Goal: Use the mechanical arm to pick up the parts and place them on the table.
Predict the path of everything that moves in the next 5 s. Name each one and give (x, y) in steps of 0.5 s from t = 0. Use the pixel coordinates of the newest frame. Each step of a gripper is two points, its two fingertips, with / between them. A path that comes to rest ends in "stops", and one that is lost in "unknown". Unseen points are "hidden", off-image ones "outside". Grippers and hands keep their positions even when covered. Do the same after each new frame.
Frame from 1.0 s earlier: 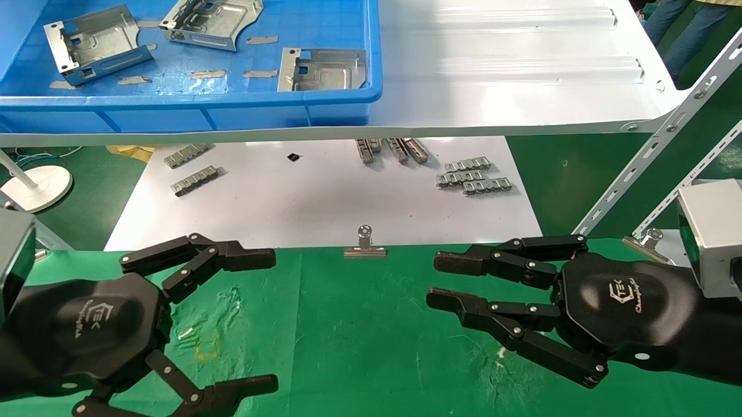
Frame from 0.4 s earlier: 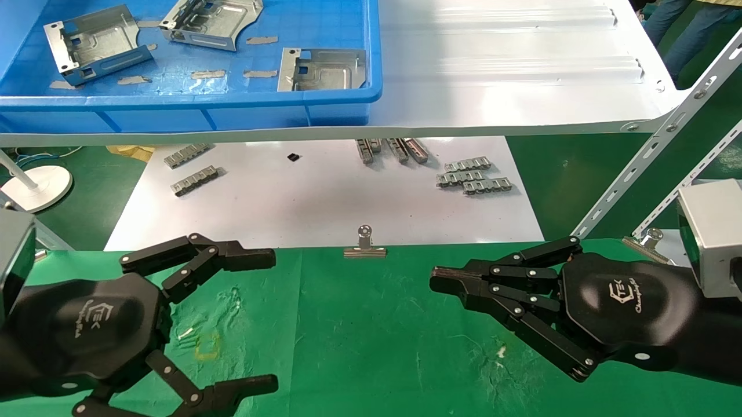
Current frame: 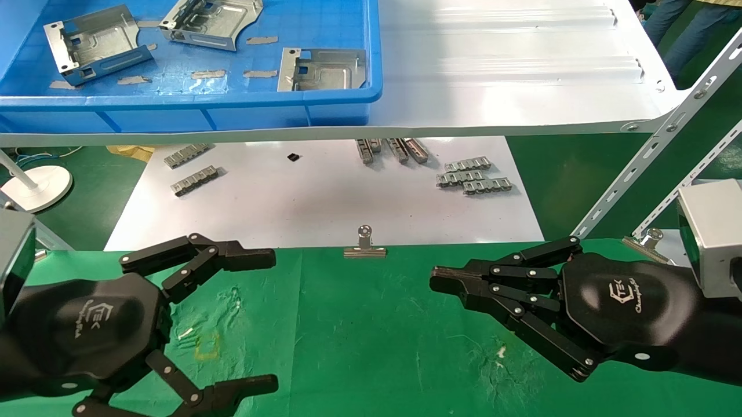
silver stamped metal bracket: (212, 20) (212, 20) (212, 20) (212, 20) (212, 20) (212, 20) (230, 13) (259, 2) (248, 216) (206, 348) (207, 344)
robot's left gripper: (290, 373)/(286, 269) (285, 236)/(267, 151) (266, 1)/outside (232, 4)/outside (220, 13)/outside (214, 13)/(186, 0) outside outside (251, 189)/(250, 180) (224, 305)/(225, 297) (226, 306)/(227, 295)
robot's right gripper: (489, 273)/(489, 269) (489, 273)/(489, 269) (489, 273)/(489, 269) (489, 273)/(489, 269) (489, 281)/(490, 262) (496, 301)/(498, 247) (504, 315)/(506, 239) stops

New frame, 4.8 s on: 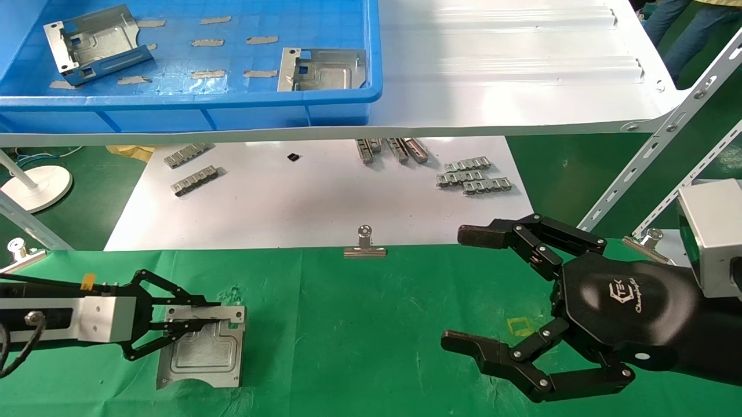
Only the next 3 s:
robot's left gripper: (224, 311)/(225, 302) (234, 292)/(233, 275) (245, 294)/(238, 258) (252, 296)/(241, 243) (264, 297)/(252, 234) (275, 310)/(265, 237) (287, 355)/(281, 260)

